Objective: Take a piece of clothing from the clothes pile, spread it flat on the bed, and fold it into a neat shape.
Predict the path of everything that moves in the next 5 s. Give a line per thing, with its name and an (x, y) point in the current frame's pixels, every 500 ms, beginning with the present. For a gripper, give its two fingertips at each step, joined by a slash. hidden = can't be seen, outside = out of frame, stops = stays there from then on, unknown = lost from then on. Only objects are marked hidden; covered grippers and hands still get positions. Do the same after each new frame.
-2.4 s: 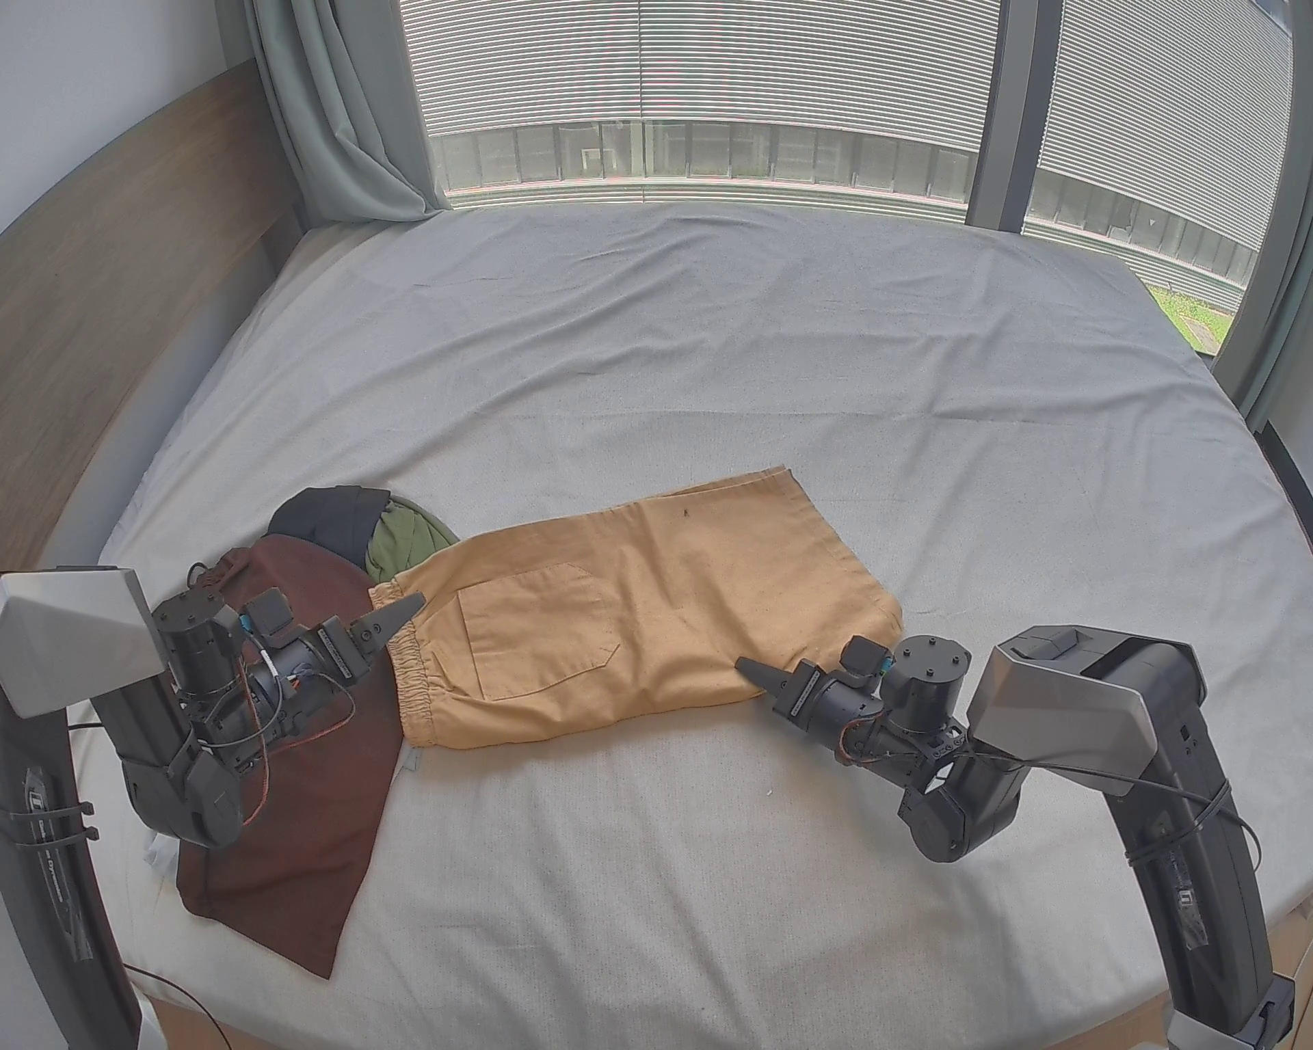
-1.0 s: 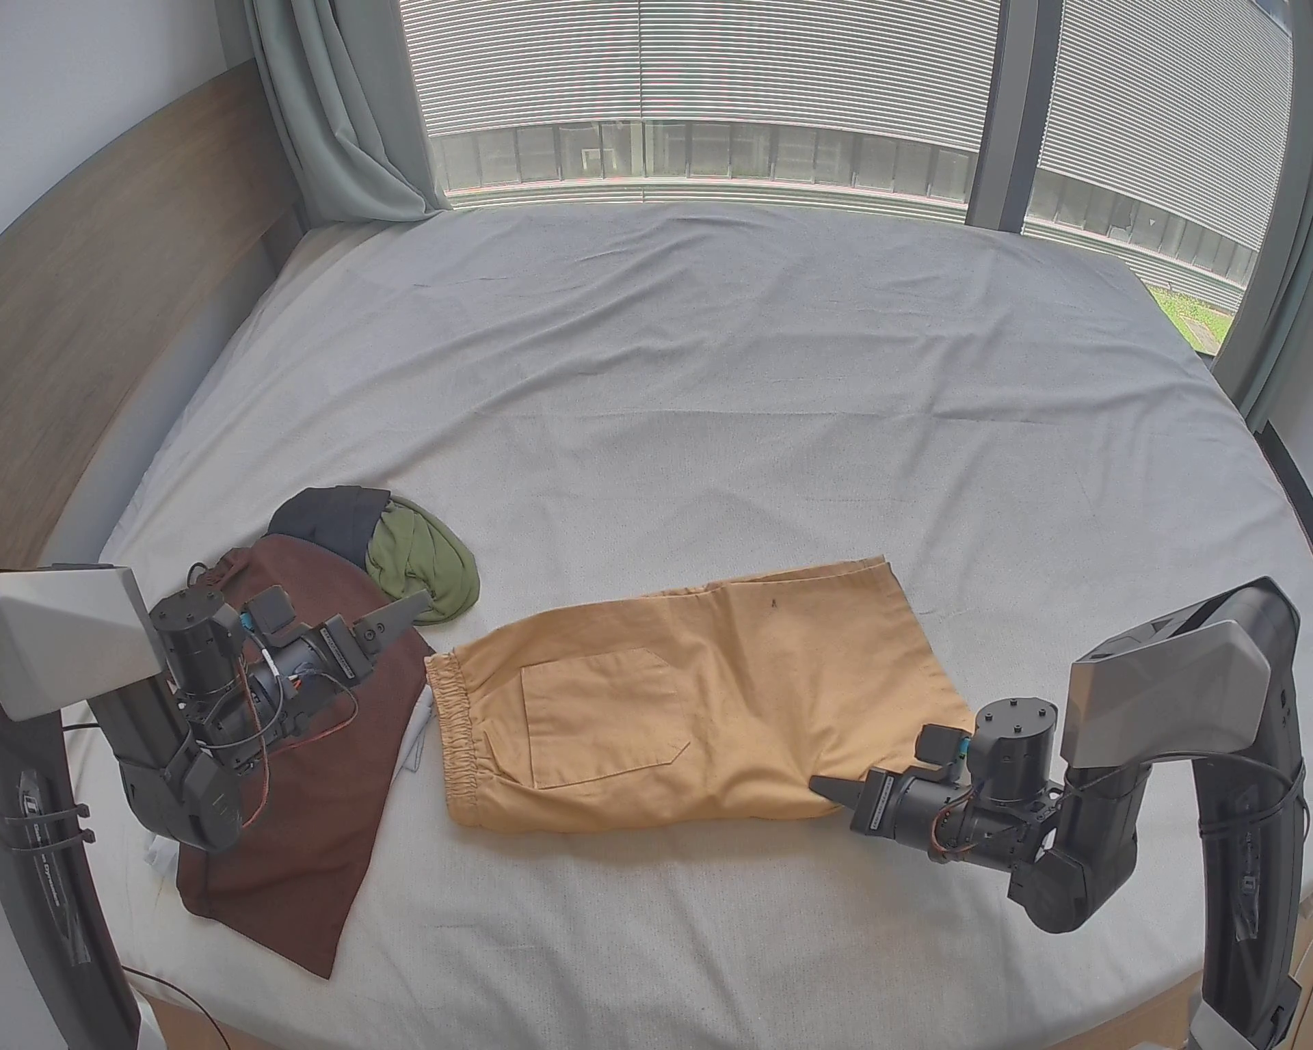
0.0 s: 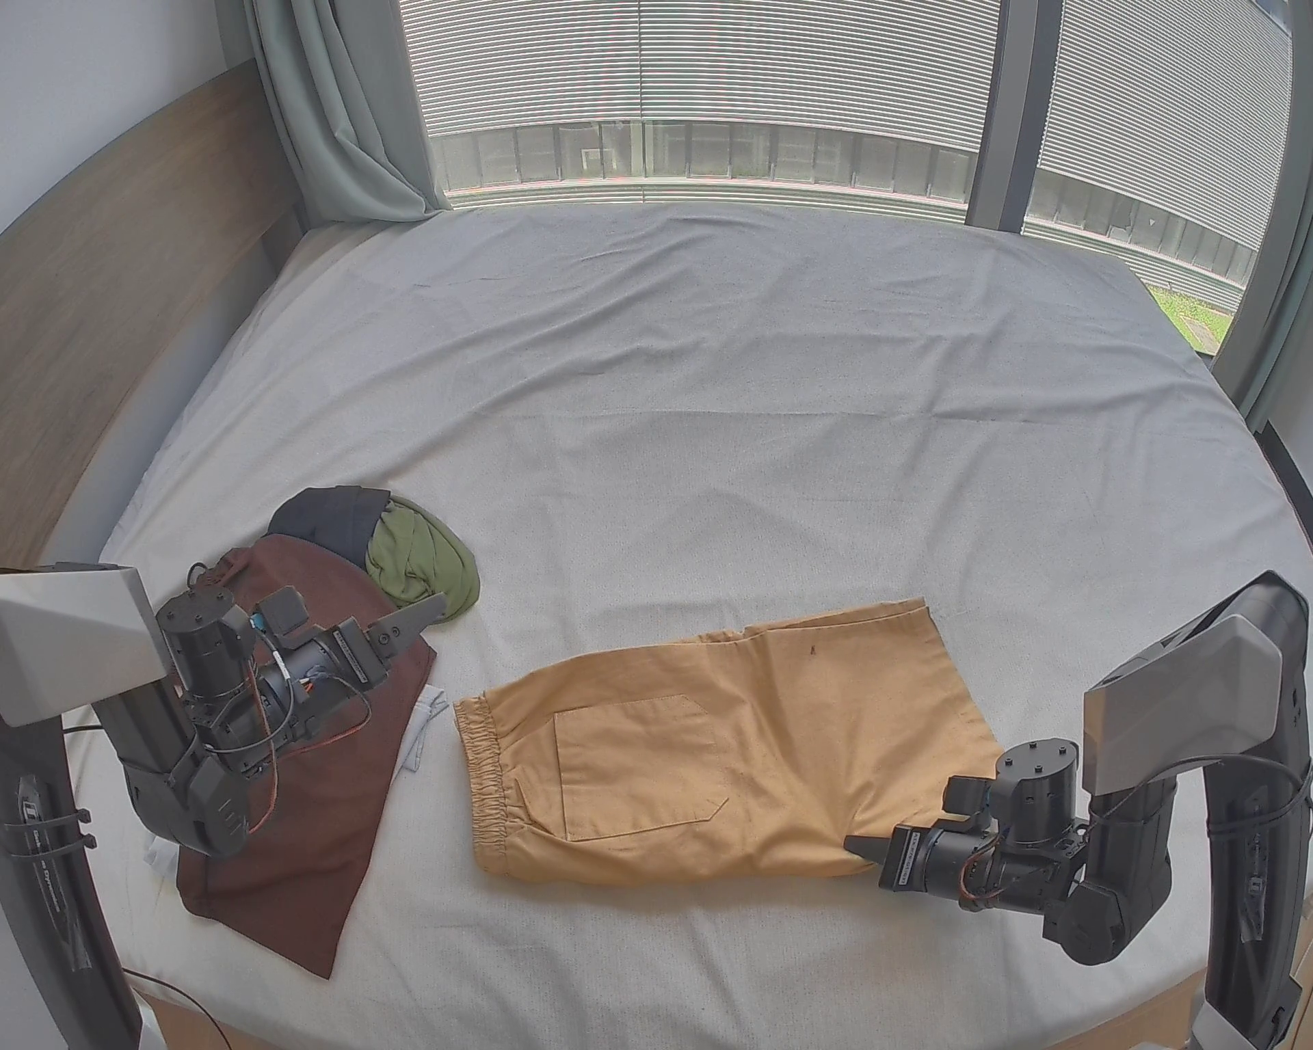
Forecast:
robot's left gripper: (394, 628)/(444, 604) (390, 630)/(443, 611) (394, 631)/(447, 614) (411, 654)/(465, 638) (419, 678)/(474, 663) (445, 747)/(499, 735) (457, 783)/(512, 772) (473, 793)/(526, 778) (500, 786)/(552, 764) (505, 783)/(550, 763) (523, 773)/(530, 770)
robot's right gripper: (848, 839)/(852, 839) (815, 855)/(881, 855) (799, 897)/(860, 879) (823, 817)/(874, 801) (836, 791)/(886, 779) (830, 802)/(881, 790) (826, 810)/(878, 798) stops

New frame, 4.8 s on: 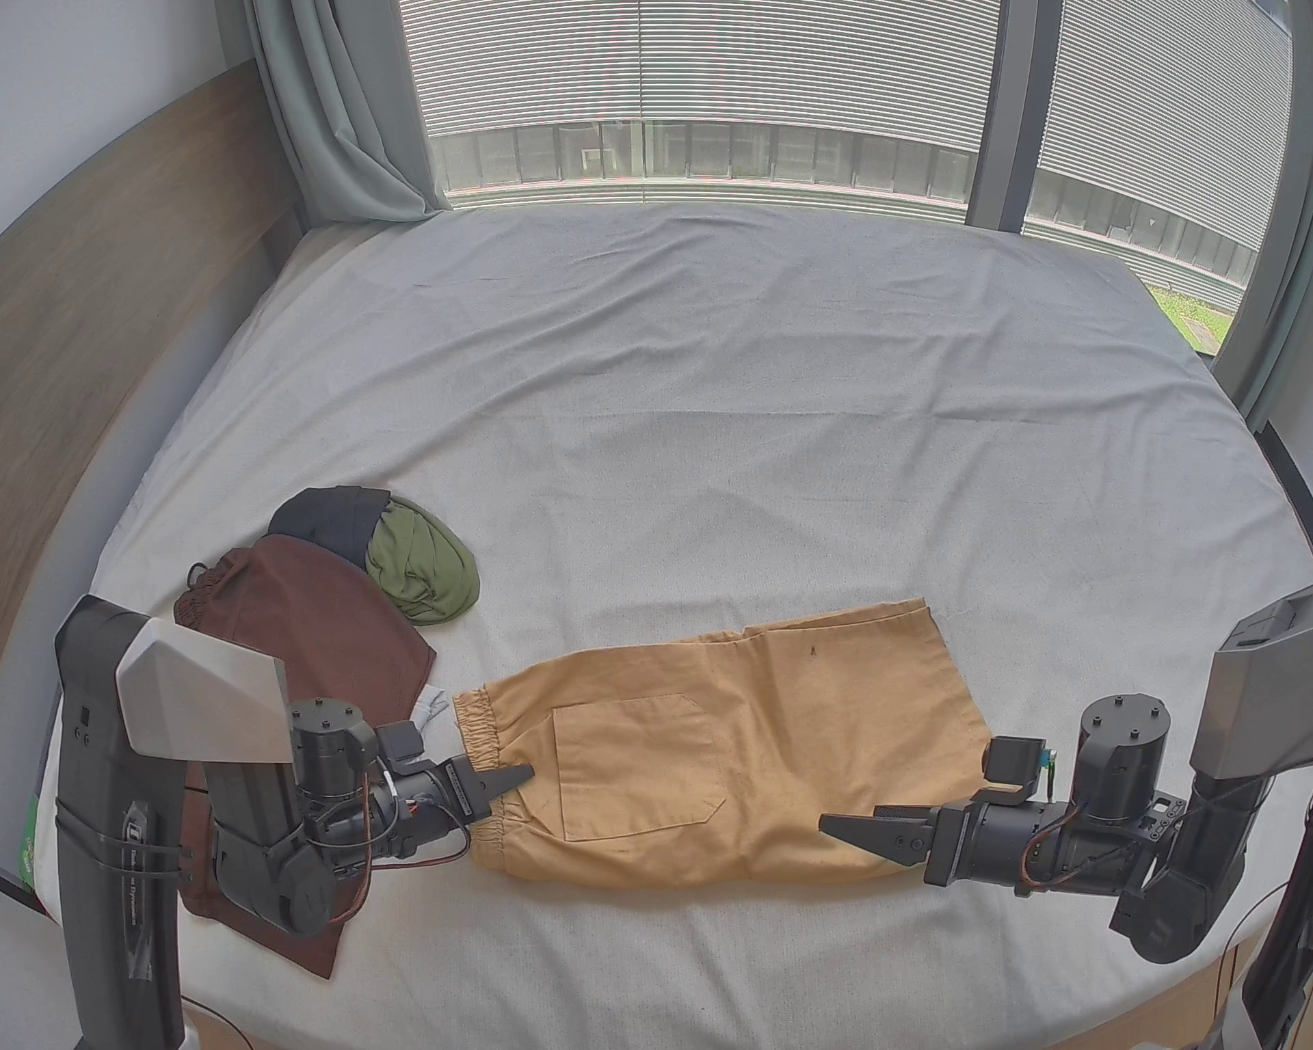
tan shorts: (745, 751) (740, 748) (730, 746) (712, 748) (690, 754) (666, 756) (648, 757) (654, 757) (671, 753) (693, 753) (718, 755)
robot's left gripper: (524, 775)/(531, 772) (518, 757)/(525, 754) (506, 741)/(512, 739) (481, 739)/(487, 738) (459, 743)/(464, 743) (433, 734)/(437, 734) (417, 726)/(421, 725) (445, 714)/(449, 713) (485, 692)/(490, 691) (535, 696)/(540, 695) (593, 703)/(600, 701)

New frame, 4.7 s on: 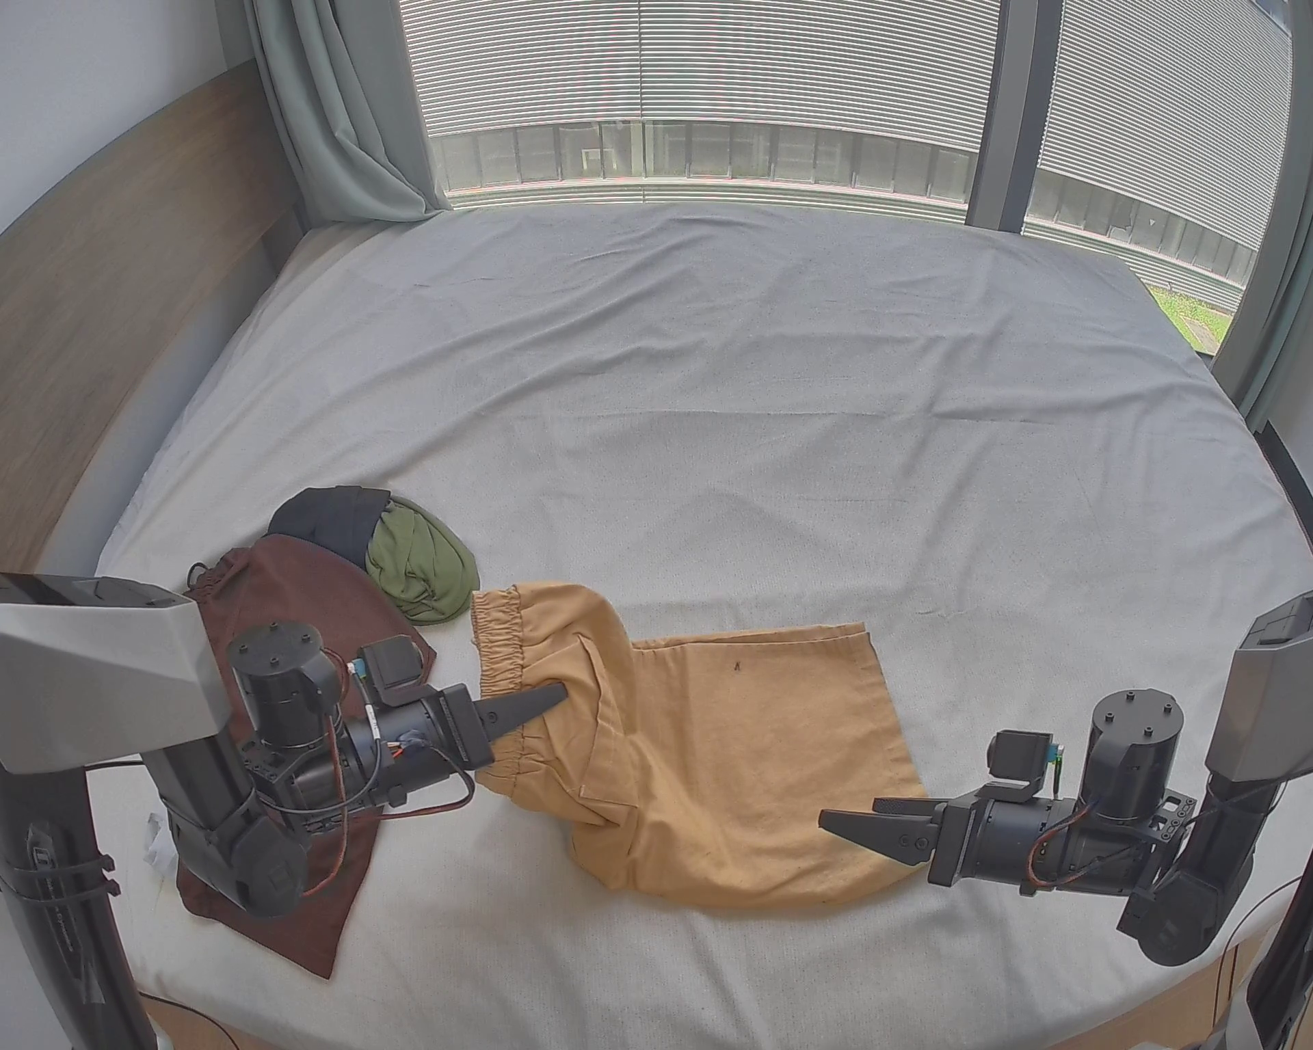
tan shorts: (702, 753) (728, 757) (747, 755) (770, 756) (780, 763) (781, 766) stops
robot's left gripper: (556, 696)/(563, 694) (611, 708)/(617, 706) (663, 695)/(669, 691) (728, 707)/(734, 702) (777, 743)/(783, 738) (784, 742)/(790, 737) (762, 762)/(810, 724) (734, 731)/(784, 692) (651, 681)/(709, 666) (568, 677)/(630, 680) (544, 664)/(607, 673)
robot's right gripper: (823, 813)/(875, 800) (824, 811)/(876, 798) (835, 789)/(886, 780) (861, 746)/(910, 744) (872, 719)/(920, 720) (873, 719)/(920, 720) (872, 719)/(920, 720) (854, 751)/(904, 750) (836, 780)/(888, 777) (823, 818)/(878, 814) (820, 859)/(878, 851)

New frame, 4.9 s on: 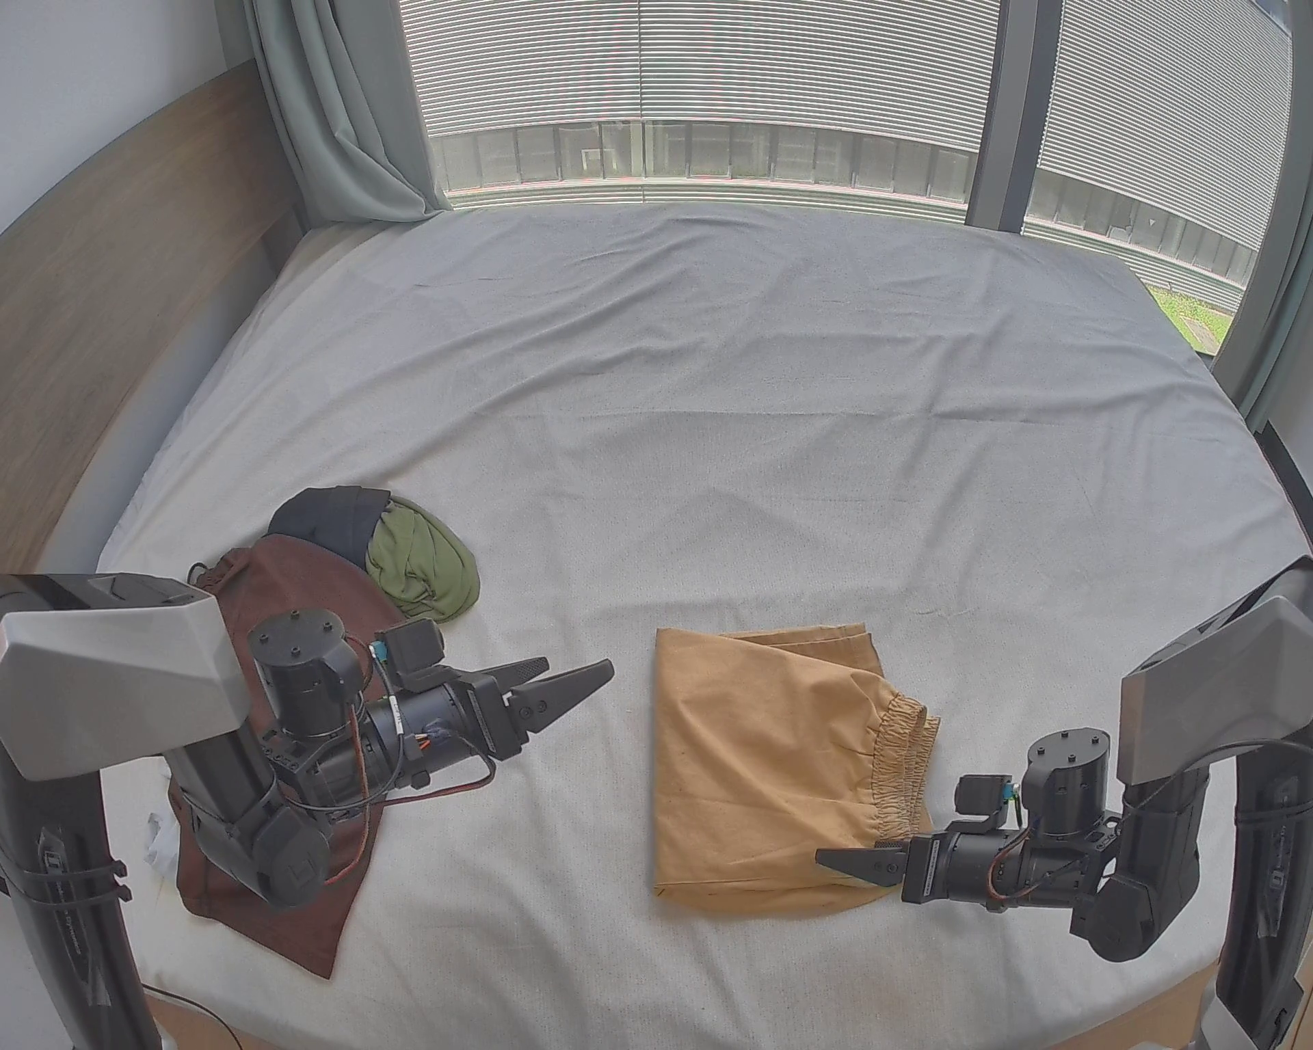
tan shorts: (788, 771) (790, 771) (788, 771) (788, 771) (788, 771) (785, 771) (784, 769) (782, 761) (765, 753) (769, 711) (774, 669)
robot's left gripper: (546, 665)/(609, 672) (541, 663)/(604, 673) (540, 659)/(604, 669) (541, 661)/(605, 670) (539, 661)/(602, 670) (538, 664)/(601, 673) (538, 665)/(601, 674) (512, 664)/(575, 711) (495, 658)/(546, 742) stops
robot's right gripper: (821, 851)/(878, 845) (822, 866)/(880, 858) (868, 842)/(926, 825) (879, 845)/(936, 836) (855, 841)/(910, 847) (827, 826)/(878, 838) (848, 830)/(858, 832) (844, 791)/(854, 793) (809, 762)/(819, 763) (812, 723)/(820, 724) (824, 632)/(830, 635)

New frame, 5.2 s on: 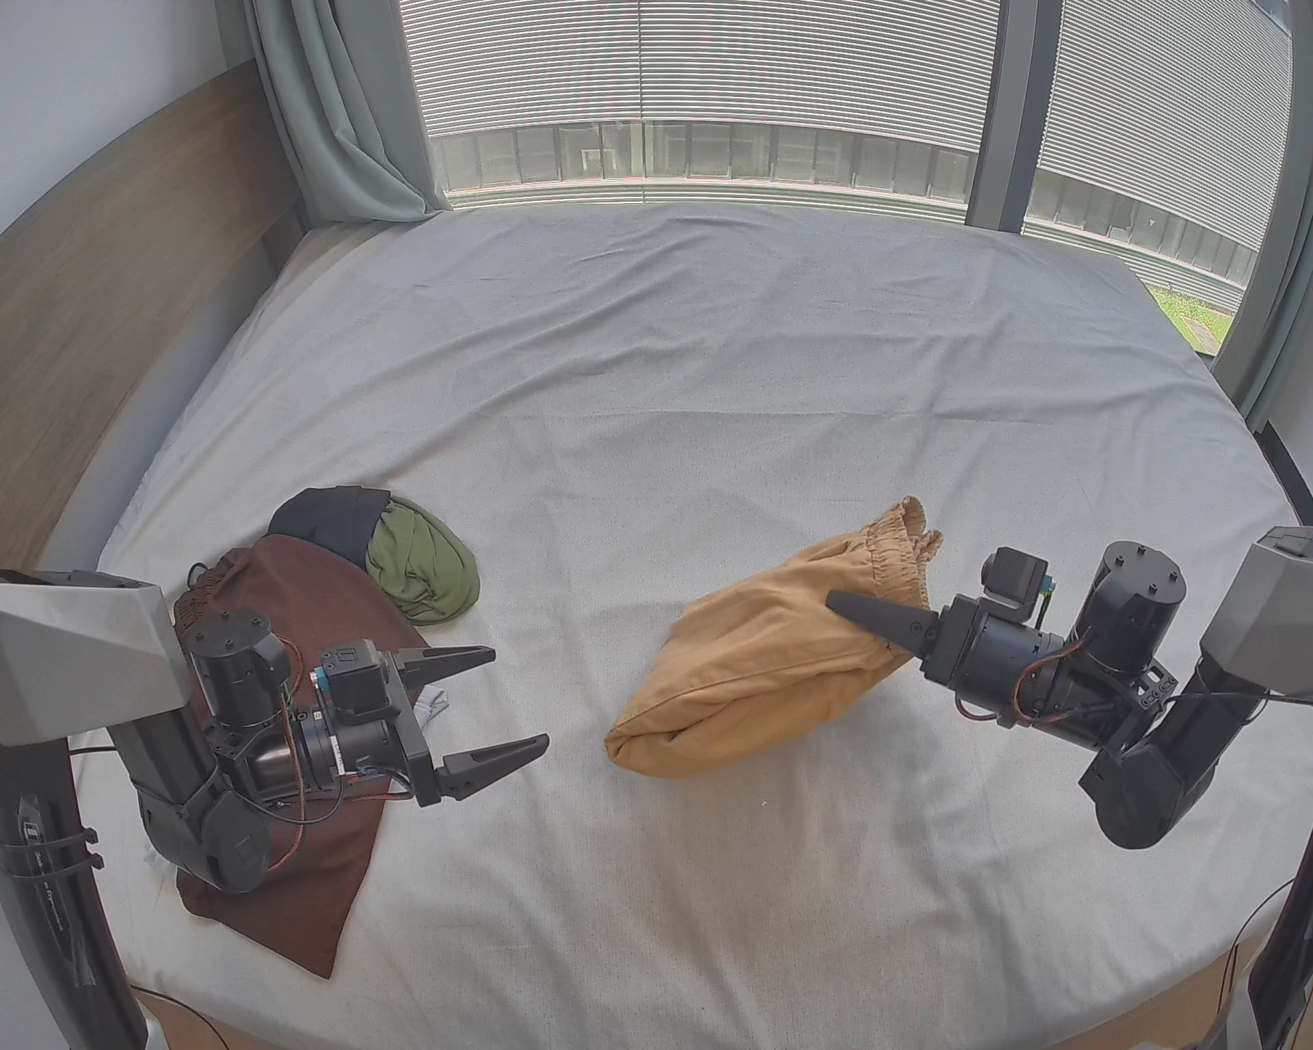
tan shorts: (775, 652) (767, 566) (739, 472) (724, 498) (734, 420) (718, 515) (730, 546) (739, 561) stops
robot's right gripper: (832, 594)/(836, 598) (823, 501)/(827, 507) (793, 412)/(796, 420) (772, 442)/(776, 449) (784, 360)/(788, 369) (771, 478)/(775, 486) (789, 586)/(794, 593) (783, 580)/(805, 610) (813, 624)/(848, 656) (864, 529)/(897, 563) (805, 510)/(842, 541)

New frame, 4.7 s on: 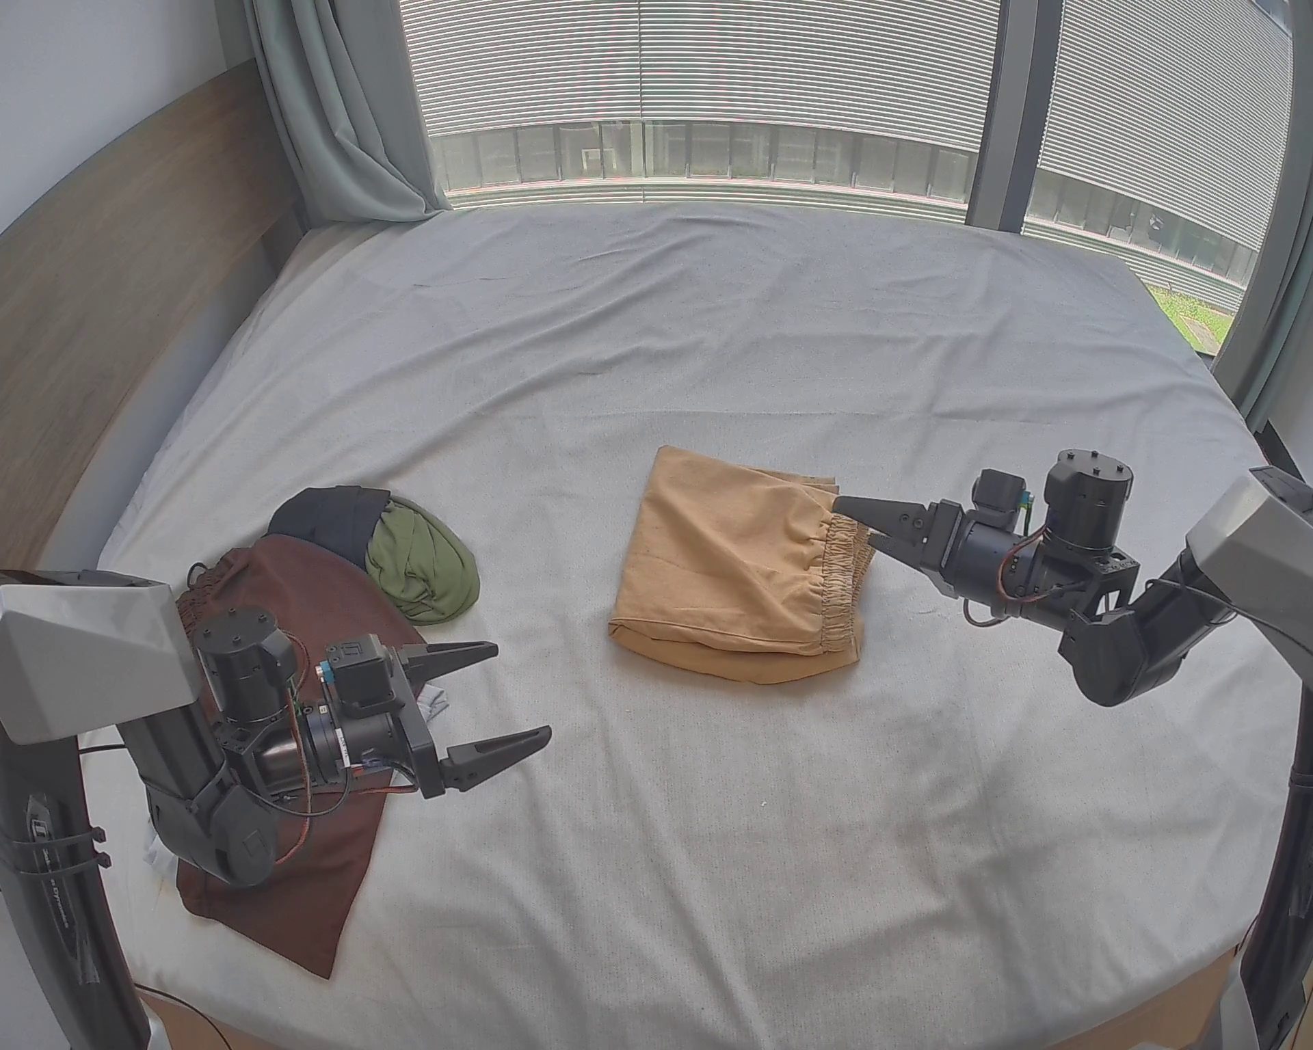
robot's left gripper: (497, 653)/(547, 733) (496, 653)/(547, 734) (502, 659)/(552, 739) (512, 626)/(564, 723) (505, 675)/(560, 812) (416, 699)/(480, 863) (310, 617)/(391, 720) (239, 616)/(311, 731) (157, 796)/(233, 918) (116, 891)/(209, 978) (62, 880)/(156, 935)
robot's right gripper: (837, 502)/(871, 536) (790, 539)/(829, 568) (792, 544)/(831, 573) (860, 524)/(909, 533) (979, 624)/(1030, 585) (1108, 657)/(1149, 605) (1212, 679)/(1243, 616) (1256, 832)/(1287, 739) (1236, 900)/(1293, 813) (1255, 861)/outside (1255, 861)/outside

